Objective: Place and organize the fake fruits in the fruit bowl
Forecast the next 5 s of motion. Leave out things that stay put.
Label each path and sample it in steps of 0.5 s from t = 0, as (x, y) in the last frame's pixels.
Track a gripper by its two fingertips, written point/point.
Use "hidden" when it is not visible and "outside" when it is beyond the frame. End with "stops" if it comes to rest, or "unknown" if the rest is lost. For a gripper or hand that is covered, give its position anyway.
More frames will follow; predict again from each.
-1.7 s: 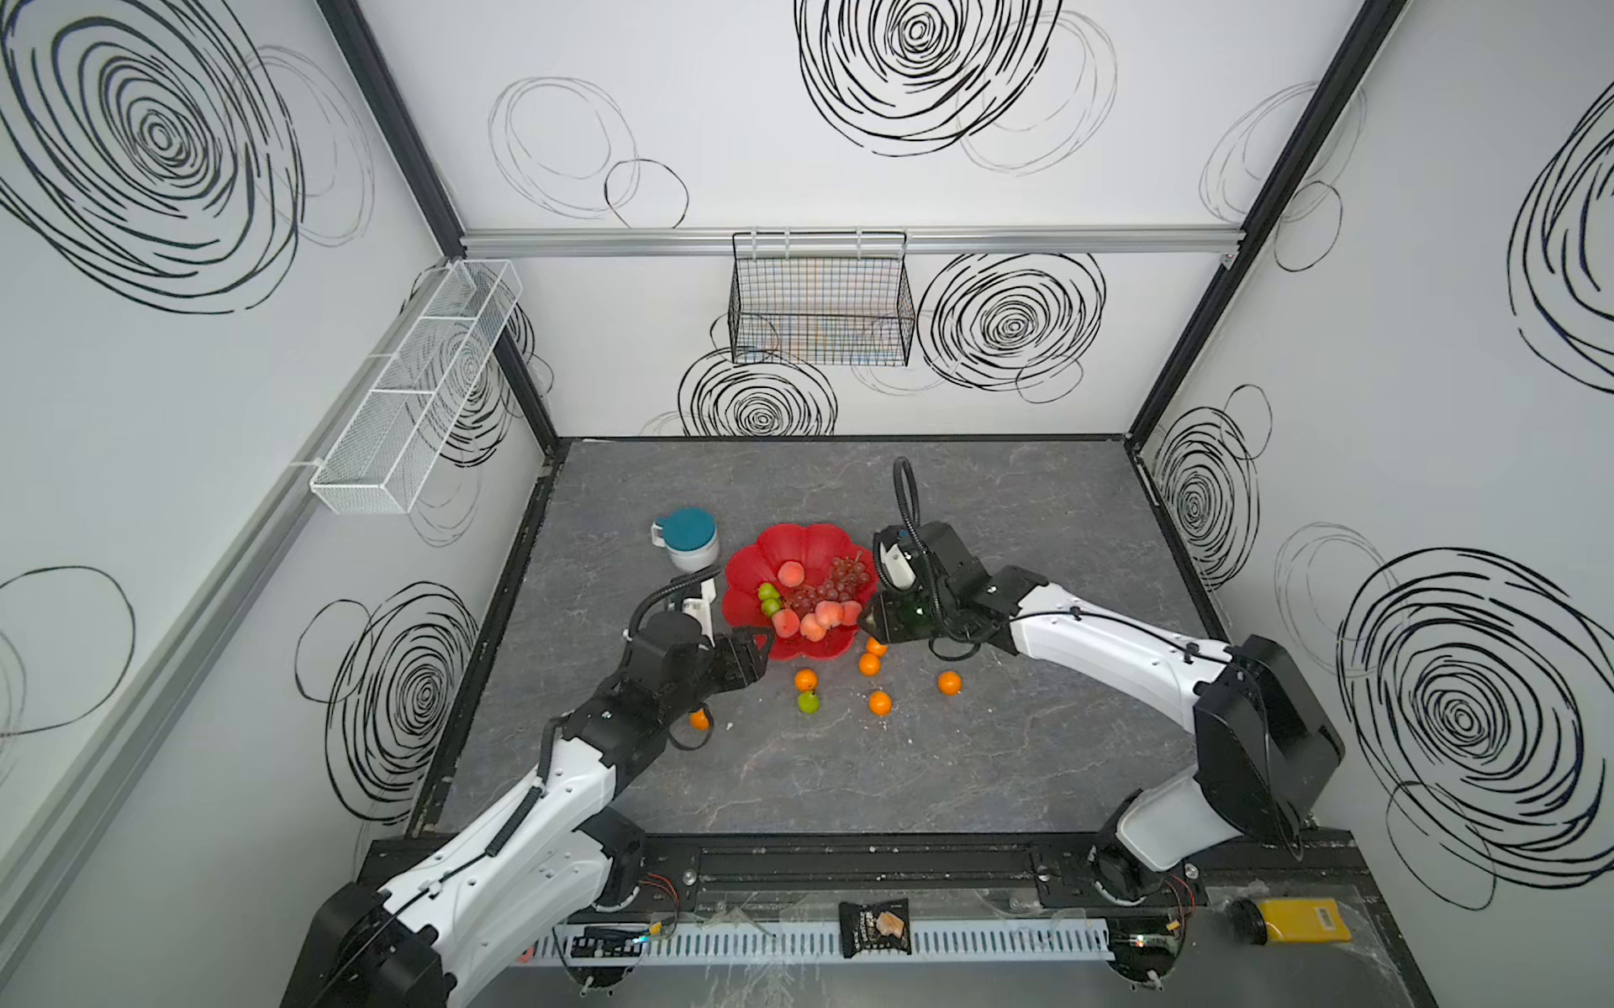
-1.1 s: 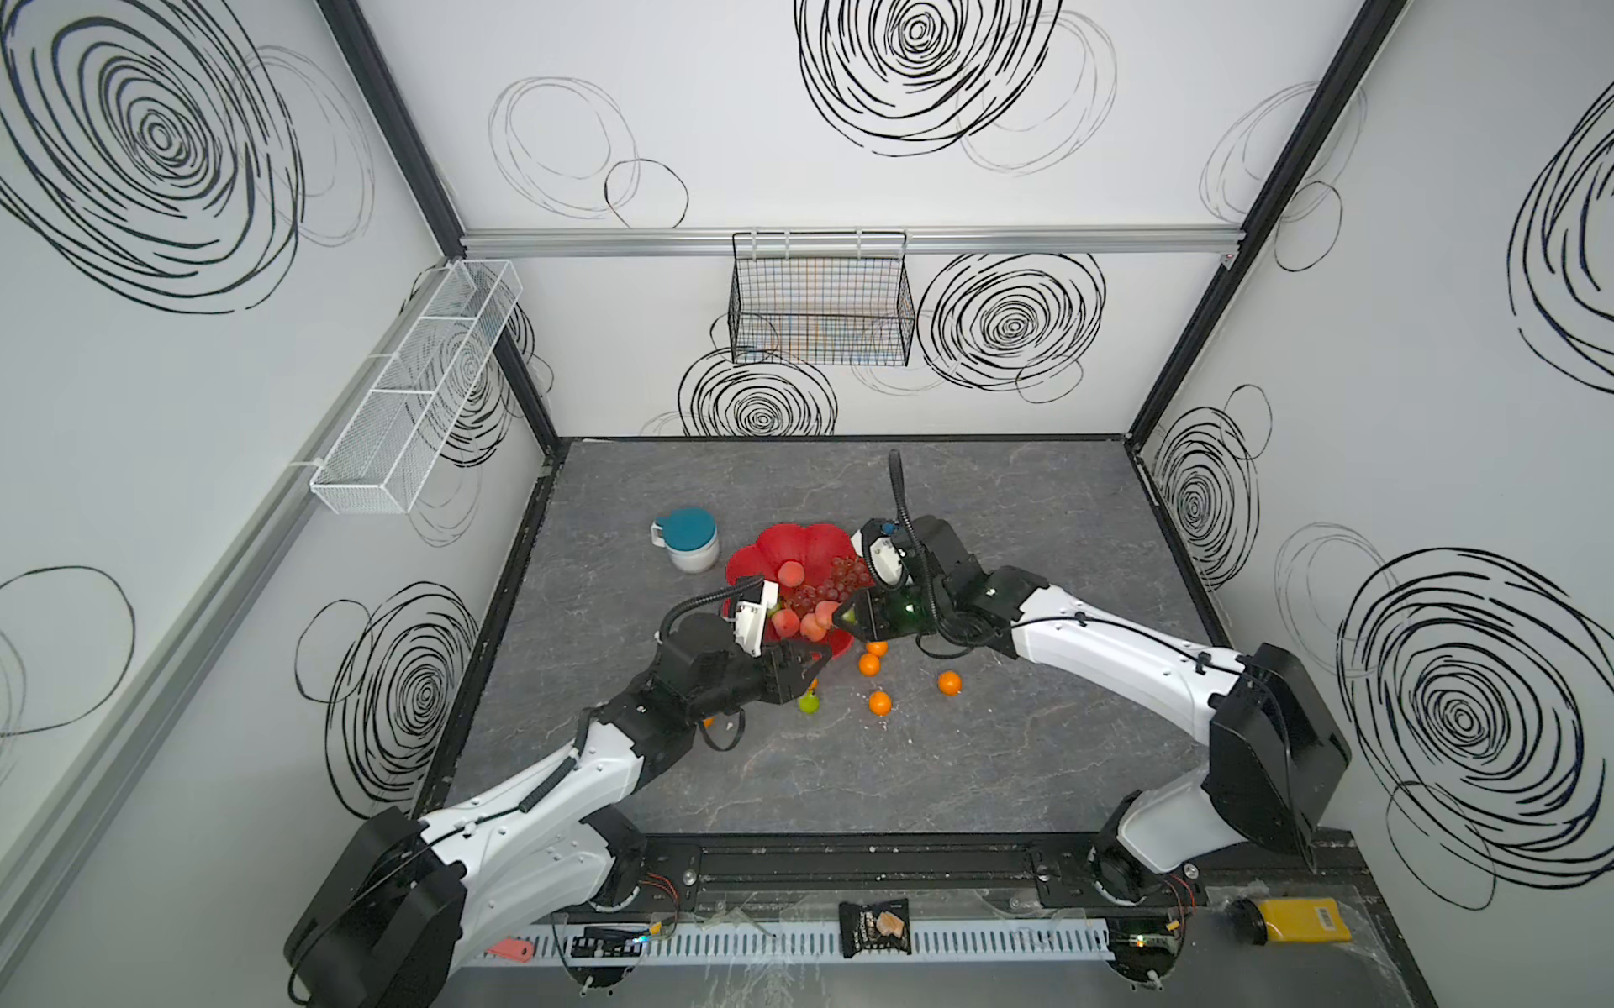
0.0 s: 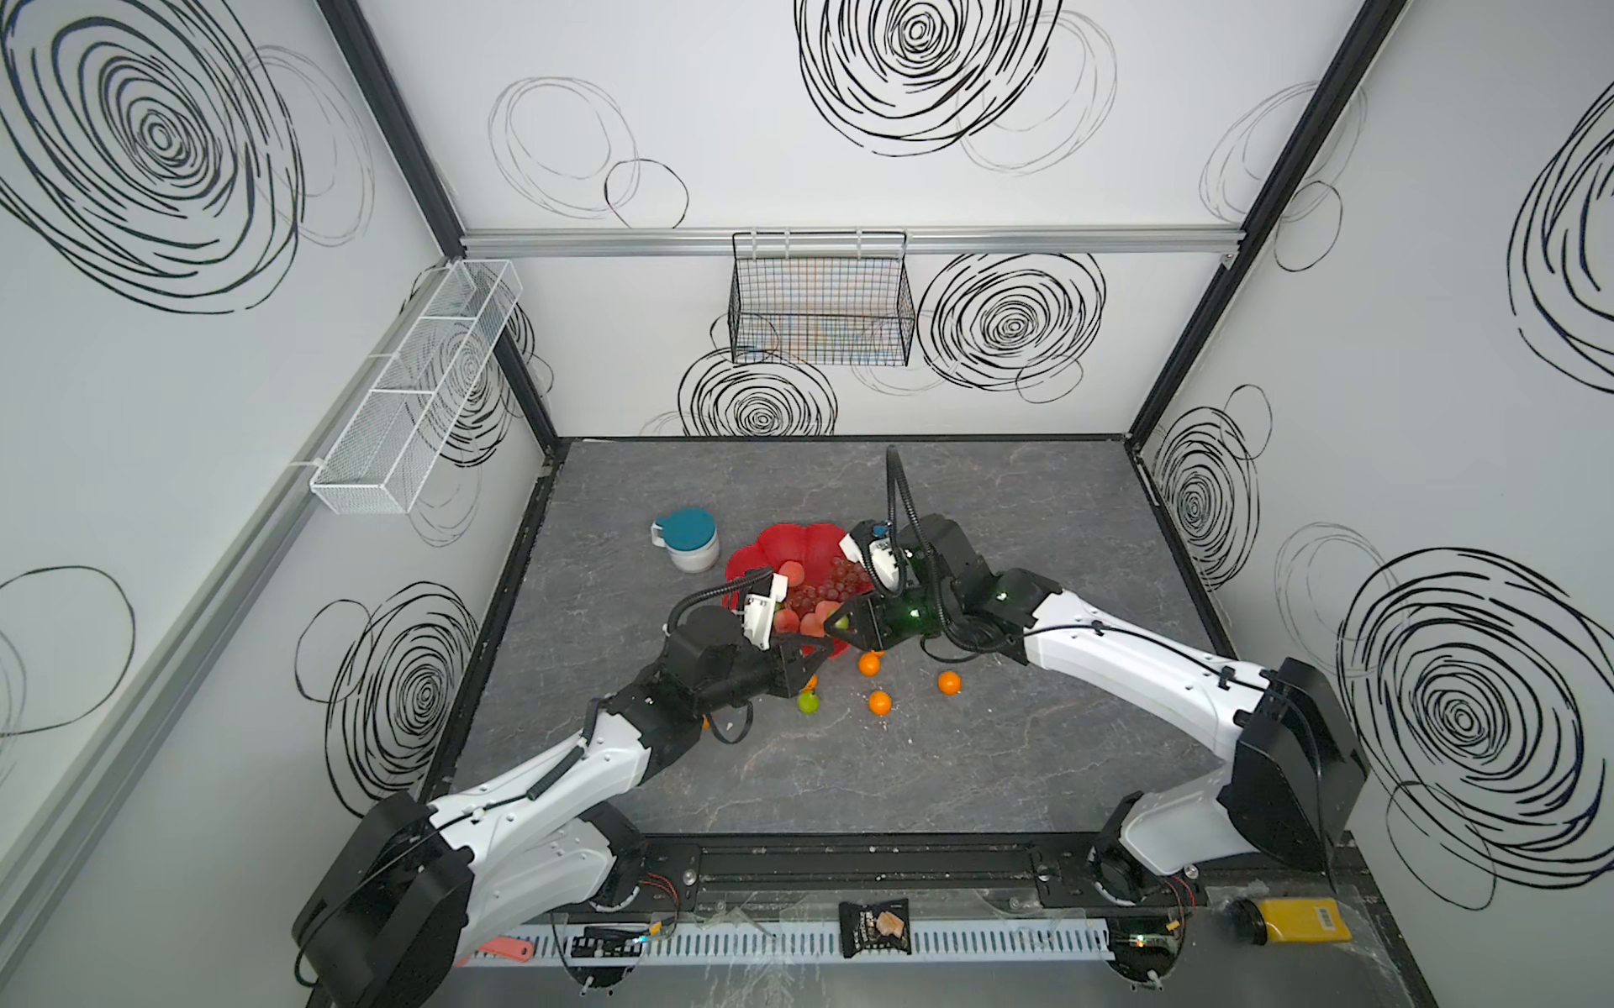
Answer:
green fake fruit: (840, 620) (838, 620) (819, 609) (780, 594) (767, 586) (775, 585) (776, 592) stops
robot's left gripper: (830, 648)/(835, 649) (834, 650)/(835, 650) (833, 648)/(833, 648) (784, 620)/(784, 620) (775, 604)/(775, 604) (778, 604)/(780, 604) (772, 605)/(780, 604) (772, 619)/(792, 619) (801, 683)/(828, 691) (809, 690)/(827, 696) (820, 691)/(820, 691)
robot's right gripper: (817, 626)/(832, 620) (817, 628)/(832, 621) (813, 632)/(838, 619) (856, 601)/(889, 587) (896, 597)/(931, 588) (911, 597)/(946, 590) (912, 598)/(946, 591) (880, 632)/(914, 619) (881, 658)/(916, 654) stops

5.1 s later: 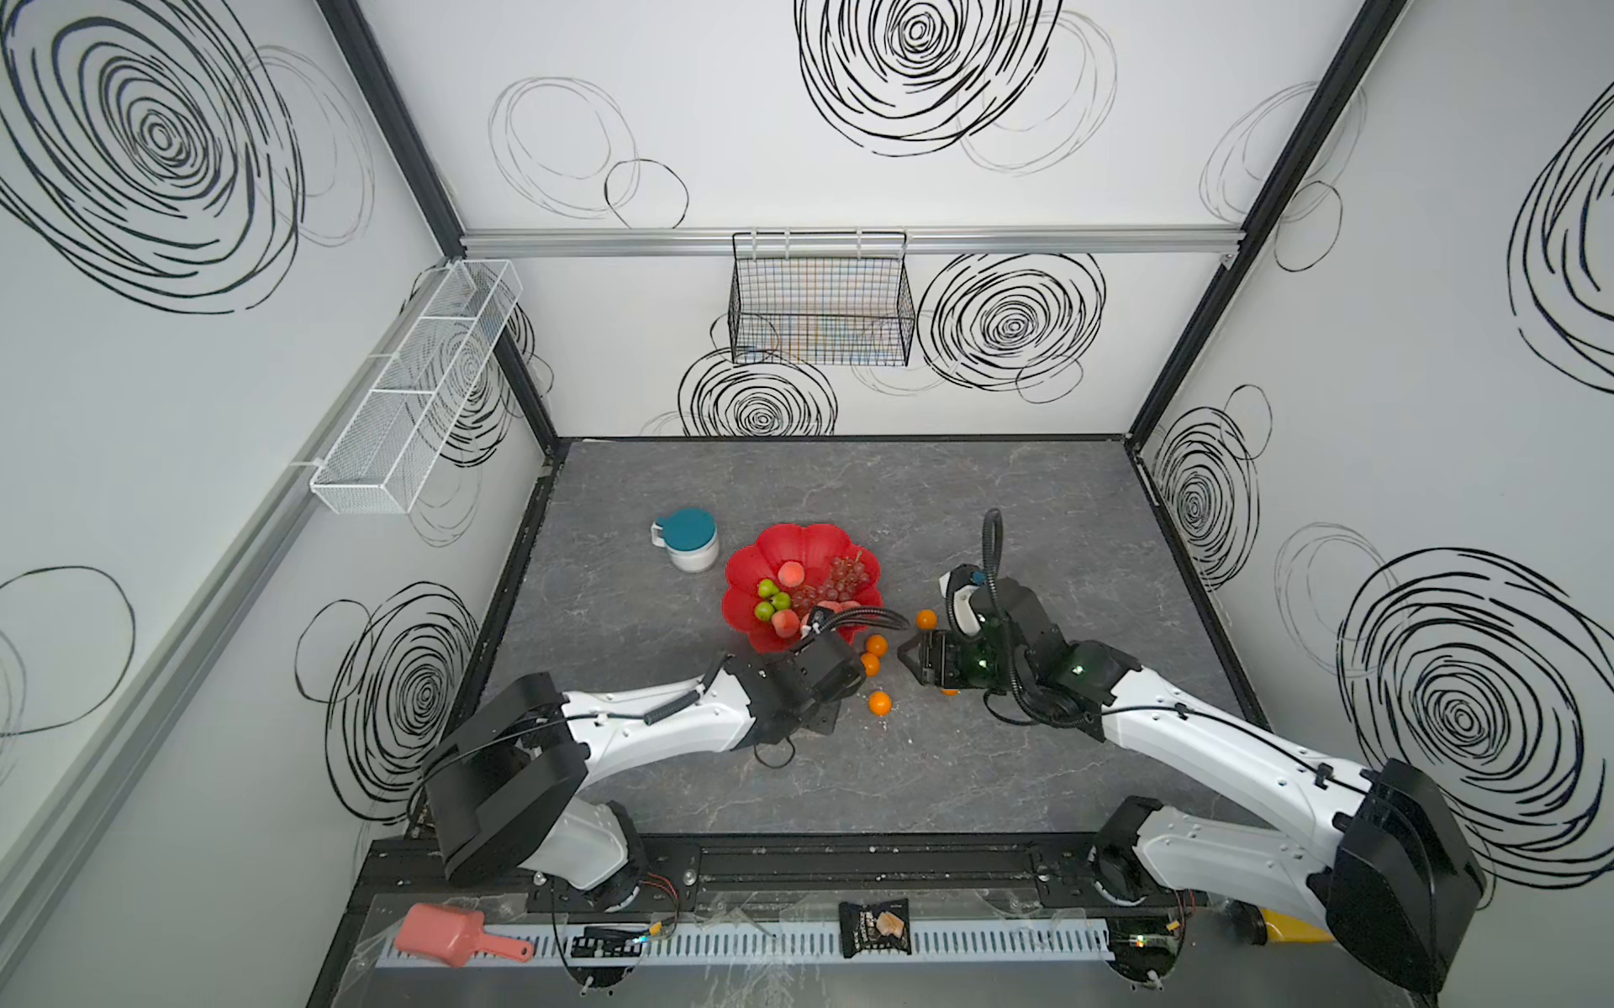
robot's left gripper: (820, 690)/(820, 690) (822, 673)/(823, 673) (772, 628)/(772, 628) (738, 607)/(738, 607) (742, 586)/(742, 586) (739, 591)/(752, 587) (735, 579)/(760, 574) (761, 648)/(795, 650) (790, 688)/(829, 695) (788, 684)/(828, 691) (790, 679)/(824, 683)
robot's right gripper: (893, 653)/(926, 655) (893, 653)/(925, 654) (854, 644)/(890, 638) (823, 607)/(868, 595) (800, 587)/(851, 559) (802, 587)/(853, 558) (822, 600)/(875, 574) (853, 655)/(901, 637) (871, 654)/(918, 639) stops

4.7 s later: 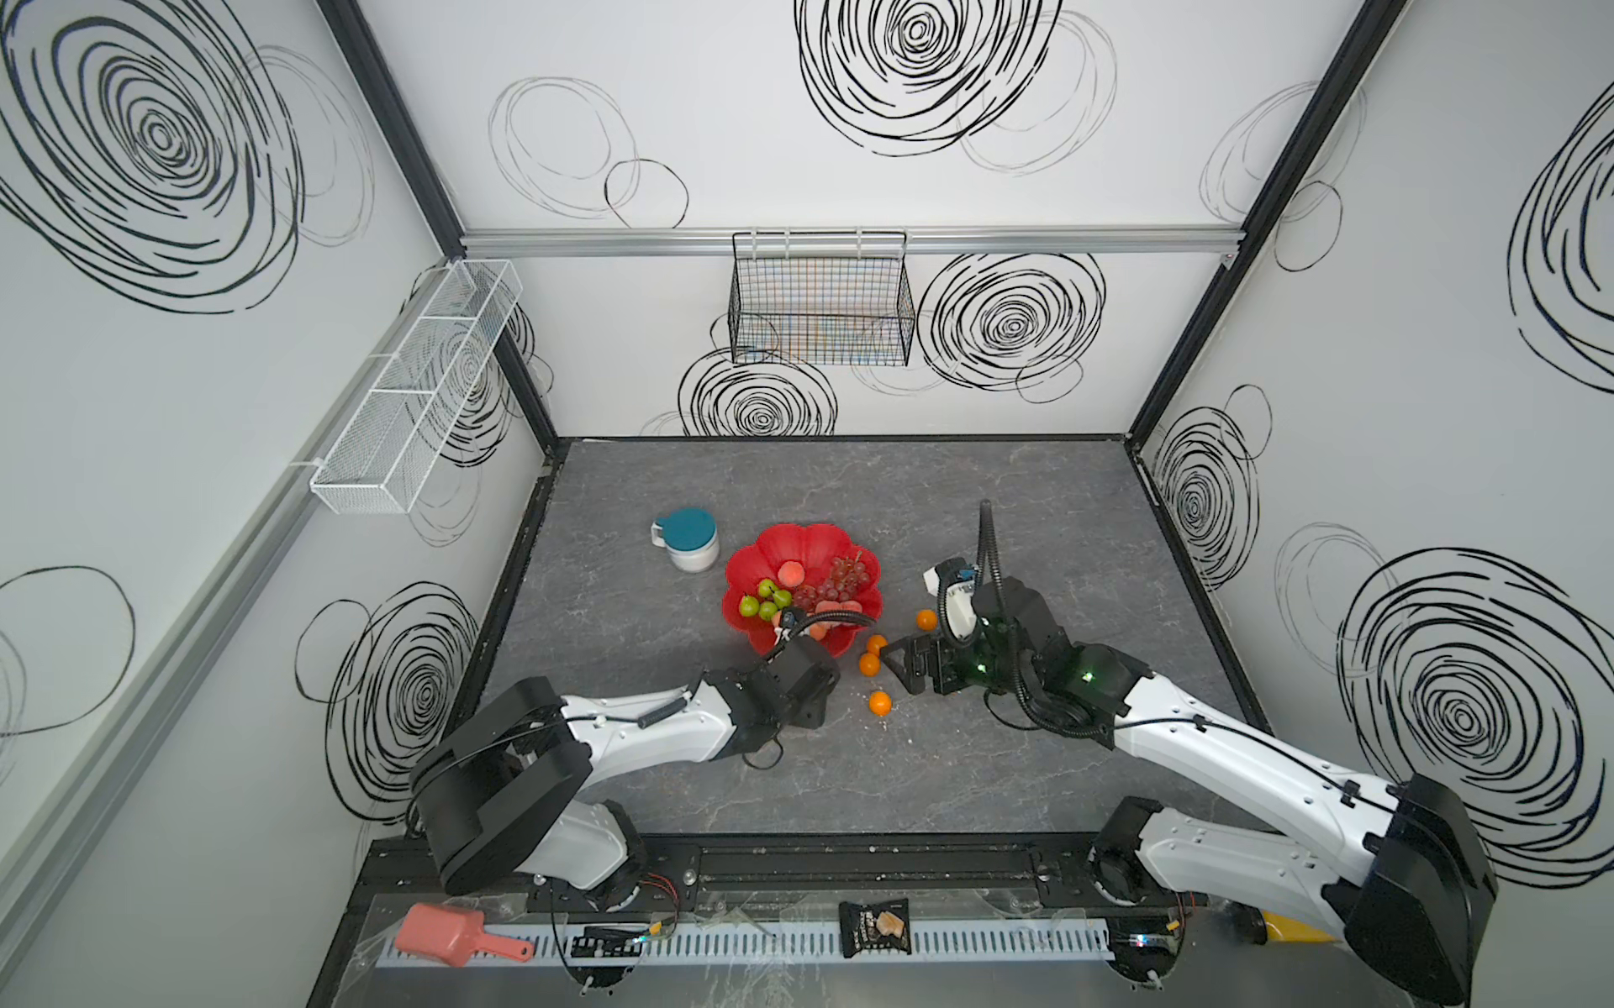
robot's left gripper: (788, 681)/(825, 686) (794, 680)/(823, 684) (802, 678)/(822, 681) (813, 683)/(833, 687) (777, 652)/(798, 652) (761, 645)/(780, 644) (769, 639)/(792, 639) (768, 629)/(797, 629) (833, 657)/(863, 667) (851, 671)/(911, 698) (830, 646)/(892, 666)
robot's right gripper: (875, 654)/(923, 640) (878, 651)/(926, 638) (880, 652)/(927, 639) (885, 655)/(932, 641) (869, 649)/(915, 638) (816, 638)/(862, 625) (813, 637)/(859, 624) (827, 635)/(874, 624) (917, 664)/(964, 662) (927, 683)/(969, 681) (930, 683)/(962, 681)

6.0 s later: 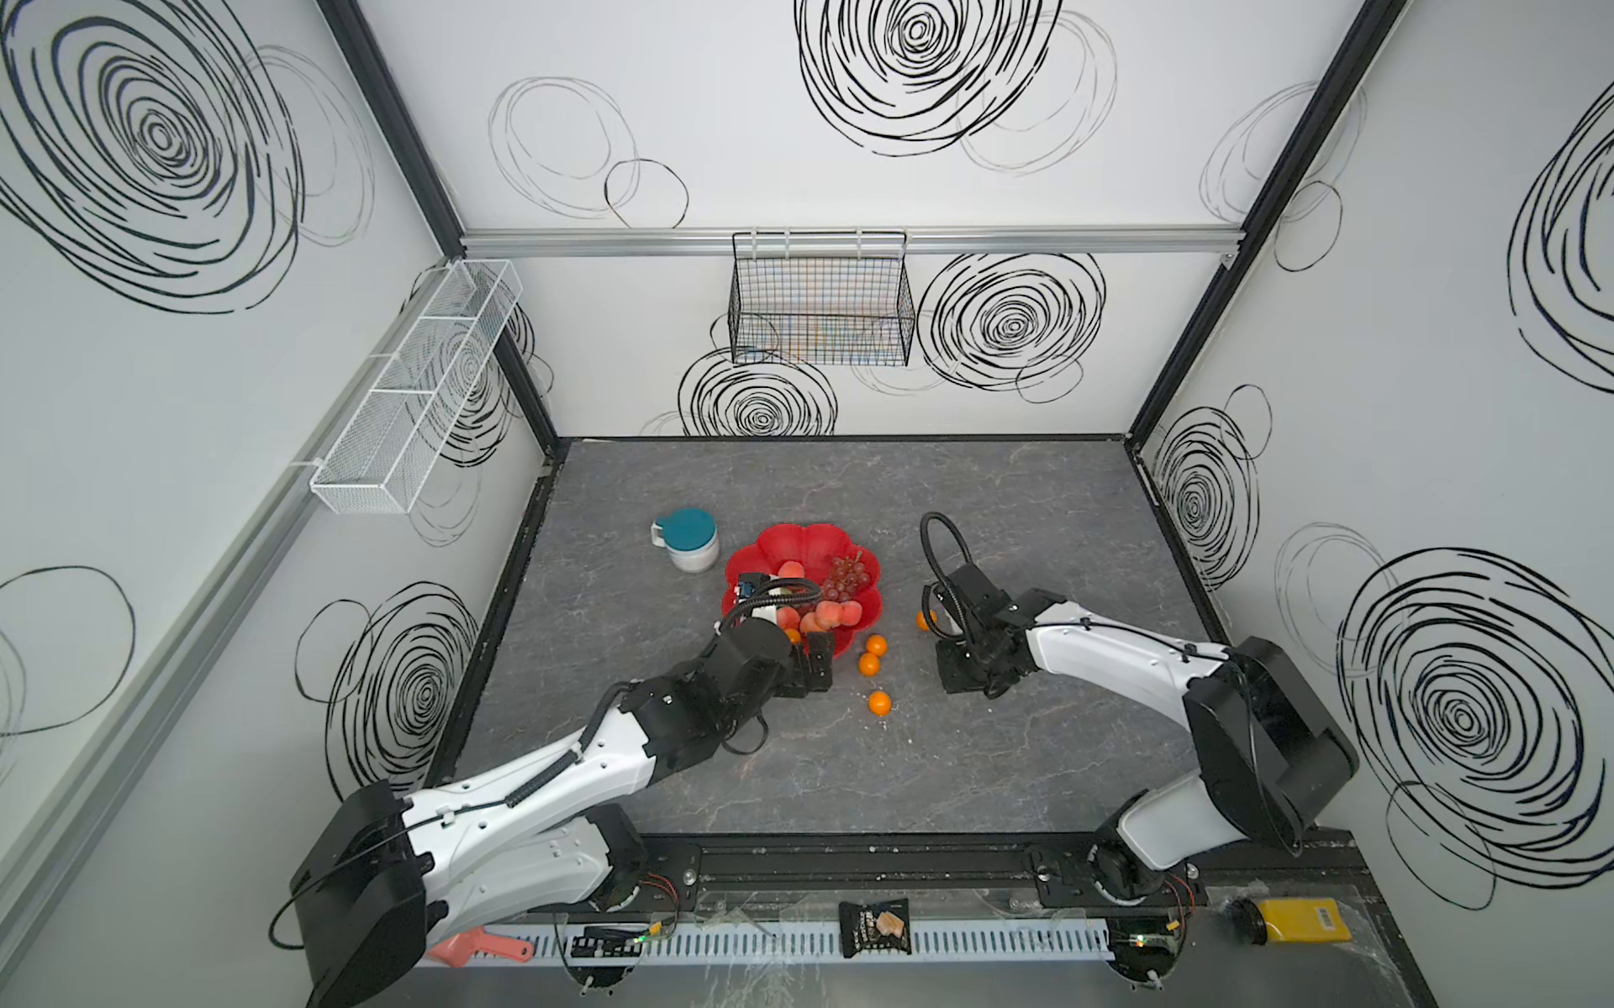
robot's left gripper: (773, 638)/(834, 638) (732, 634)/(788, 627) (702, 652)/(748, 632) (716, 657)/(757, 640) (723, 657)/(763, 642) (734, 660)/(776, 650) (775, 658)/(825, 662) (811, 647)/(863, 654) (832, 632)/(884, 639) stops
robot's right gripper: (937, 682)/(960, 680) (859, 645)/(880, 640) (784, 638)/(804, 632) (784, 642)/(804, 635) (783, 639)/(810, 631) (785, 629)/(827, 615) (864, 616)/(923, 604) (916, 595)/(973, 596) (924, 604)/(958, 608) (911, 610)/(942, 613) (909, 617)/(934, 619)

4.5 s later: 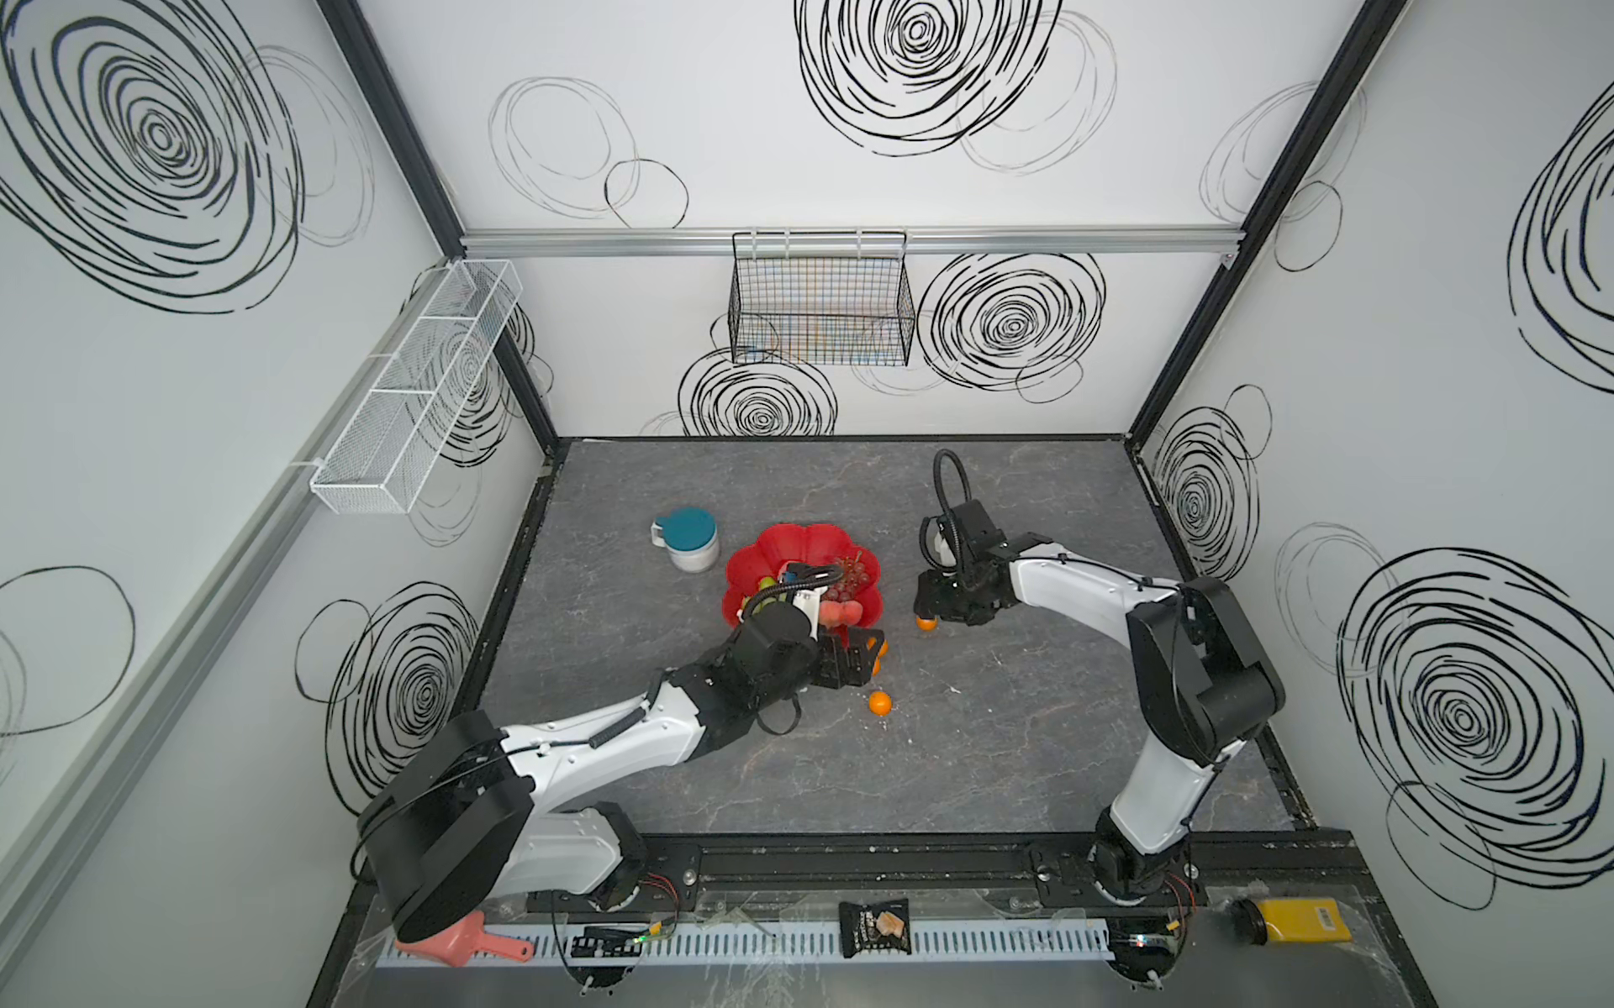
robot's left gripper: (833, 631)/(885, 638) (833, 633)/(886, 640) (834, 633)/(886, 640) (828, 628)/(881, 635) (797, 640)/(851, 644) (733, 648)/(786, 638) (687, 663)/(737, 639) (686, 669)/(737, 644) (685, 669)/(735, 644) (680, 680)/(739, 658) (681, 700)/(726, 681)
robot's right gripper: (911, 610)/(942, 613) (909, 617)/(934, 619) (909, 621)/(928, 622) (919, 621)/(938, 623) (905, 624)/(921, 624) (831, 631)/(847, 628) (770, 629)/(785, 625) (750, 625)/(769, 619) (750, 627)/(772, 620) (758, 610)/(781, 603) (822, 661)/(844, 650)

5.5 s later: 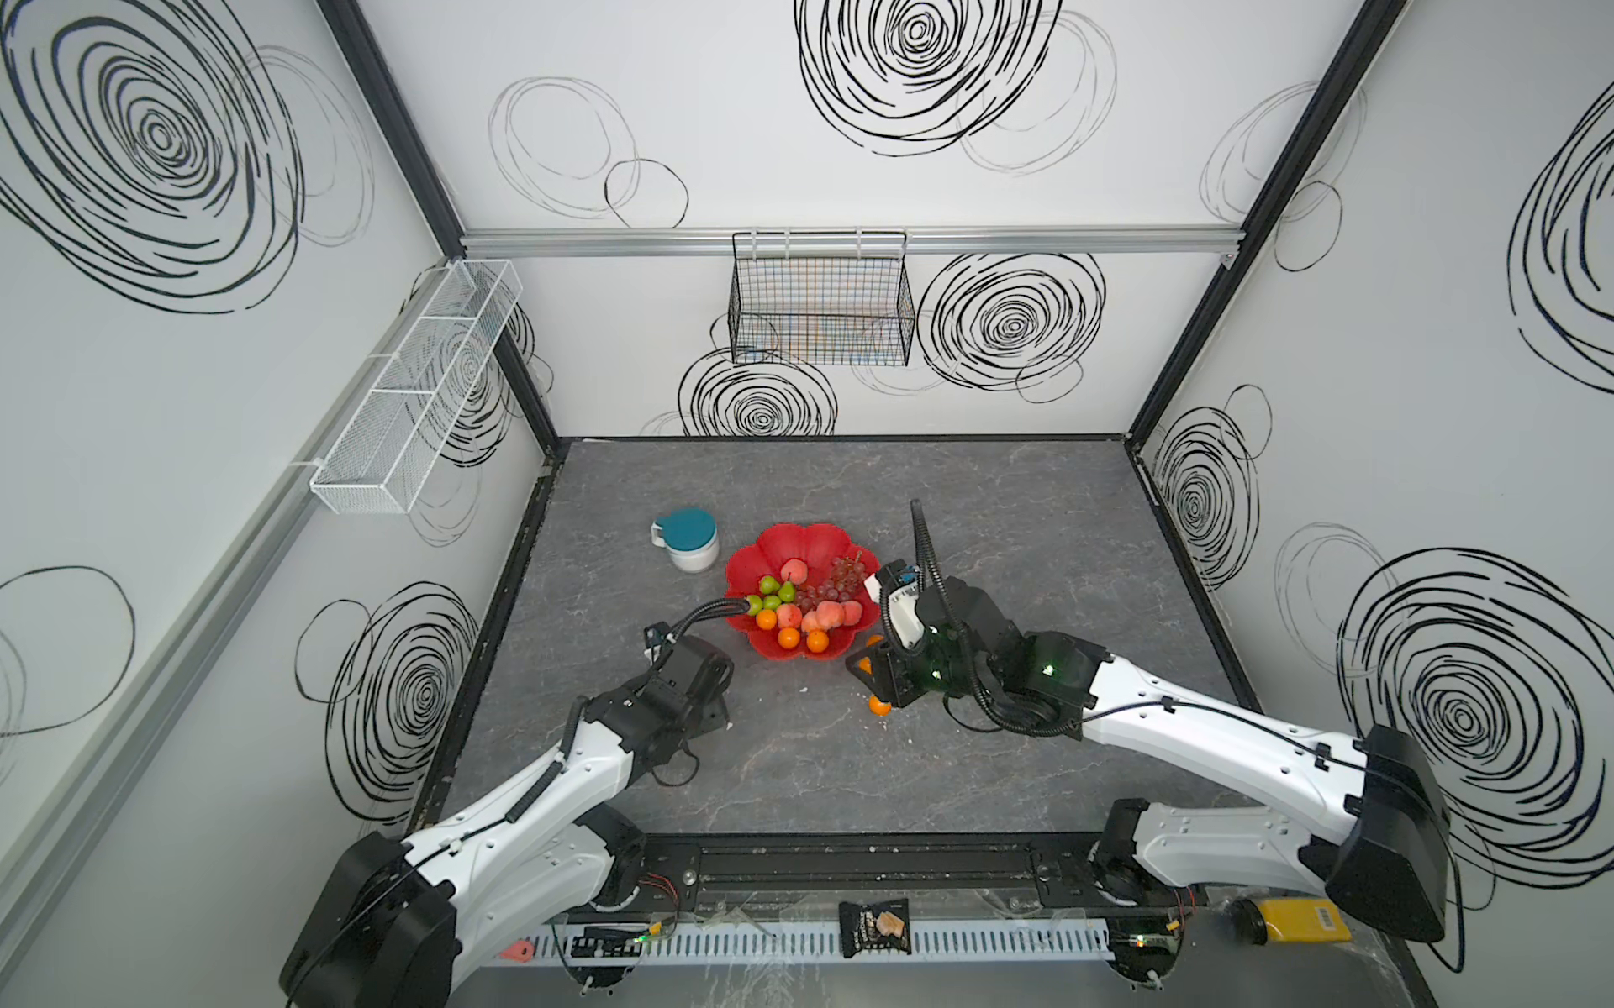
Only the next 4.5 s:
robot's left gripper: (683, 712)/(719, 697) (693, 718)/(720, 707) (700, 716)/(722, 708) (702, 714)/(722, 707) (731, 676)/(750, 671) (758, 644)/(776, 640) (765, 632)/(784, 629) (761, 631)/(789, 626) (770, 626)/(814, 625) (723, 643)/(785, 641)
robot's right gripper: (838, 663)/(860, 651) (839, 661)/(861, 649) (840, 660)/(861, 649) (840, 659)/(862, 648) (863, 645)/(885, 639) (868, 637)/(889, 635) (860, 630)/(882, 628) (863, 632)/(886, 630) (860, 663)/(884, 657) (854, 699)/(879, 691)

